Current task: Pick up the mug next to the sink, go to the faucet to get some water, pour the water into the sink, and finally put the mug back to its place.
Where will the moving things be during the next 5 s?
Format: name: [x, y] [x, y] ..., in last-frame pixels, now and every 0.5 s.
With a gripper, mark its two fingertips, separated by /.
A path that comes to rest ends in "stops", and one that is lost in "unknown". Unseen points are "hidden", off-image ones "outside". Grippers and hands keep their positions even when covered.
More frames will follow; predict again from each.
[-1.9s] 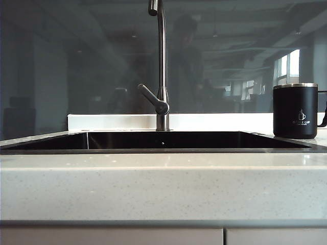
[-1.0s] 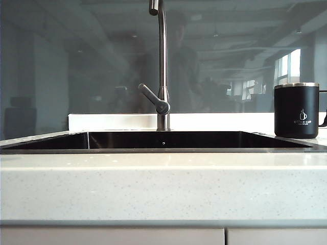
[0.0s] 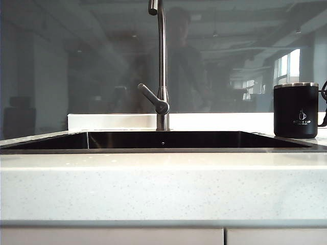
black mug: [297, 111] [297, 111] [297, 111] [299, 109] [244, 57] [158, 44] [156, 25] [154, 20] [153, 19] [154, 24] [154, 25]
robot's left gripper: outside outside outside outside outside outside outside [62, 62]/[63, 61] [117, 93]/[124, 80] [142, 88]/[150, 77] [146, 86]/[150, 72]
robot's right gripper: outside [325, 108]/outside [316, 104]/[326, 105] [321, 104]/[322, 104] [275, 64]/[276, 65] [181, 46]/[182, 47] [179, 27]/[180, 27] [175, 22]/[176, 23] [175, 21]/[176, 21] [175, 30]/[176, 30] [175, 29]/[176, 30]

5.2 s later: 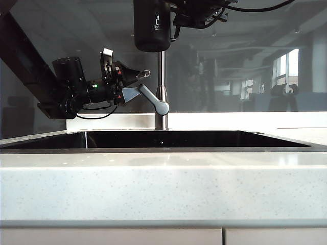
black mug: [154, 21] [154, 21] [154, 23] [154, 24] [155, 25] [157, 27] [156, 29] [171, 40] [196, 51] [214, 50] [219, 42]
robot's left gripper: [147, 87]/[150, 72] [147, 85]/[150, 72] [144, 85]/[151, 78] [140, 90]/[150, 84] [132, 90]/[144, 84] [125, 85]/[140, 81] [136, 79]/[143, 72] [126, 77]/[130, 67] stops
robot's right gripper: [175, 23]/[176, 24] [176, 23]/[177, 24] [175, 24]/[177, 24] [175, 24]/[177, 25] [175, 25]/[177, 25] [178, 27]/[179, 27] [178, 29]/[179, 29] [194, 36]/[195, 35] [202, 31]/[202, 30] [202, 28]/[203, 27] [203, 17]/[203, 16]

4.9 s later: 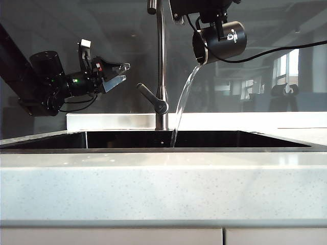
black mug: [219, 42] [220, 38] [218, 44] [213, 52] [237, 57] [266, 69] [284, 84] [296, 91] [306, 104] [302, 108] [300, 110]
robot's right gripper: [203, 20]/[202, 19] [203, 16]/[203, 15] [231, 23]/[232, 22] [236, 42]/[238, 41] [257, 48]/[258, 47] [293, 63]/[294, 63] [303, 81]/[304, 81] [320, 90]/[322, 90] outside [318, 98]/[322, 99] [323, 102]/outside

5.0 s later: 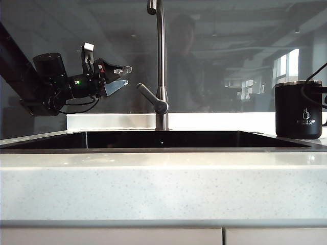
robot's left gripper: [128, 81]/[131, 69] [128, 81]/[132, 69] [128, 81]/[131, 69] [133, 89]/[131, 67] [136, 72]/[129, 43] outside outside outside stops
robot's right gripper: [323, 102]/outside [316, 109]/outside [318, 112]/outside outside outside outside outside stops

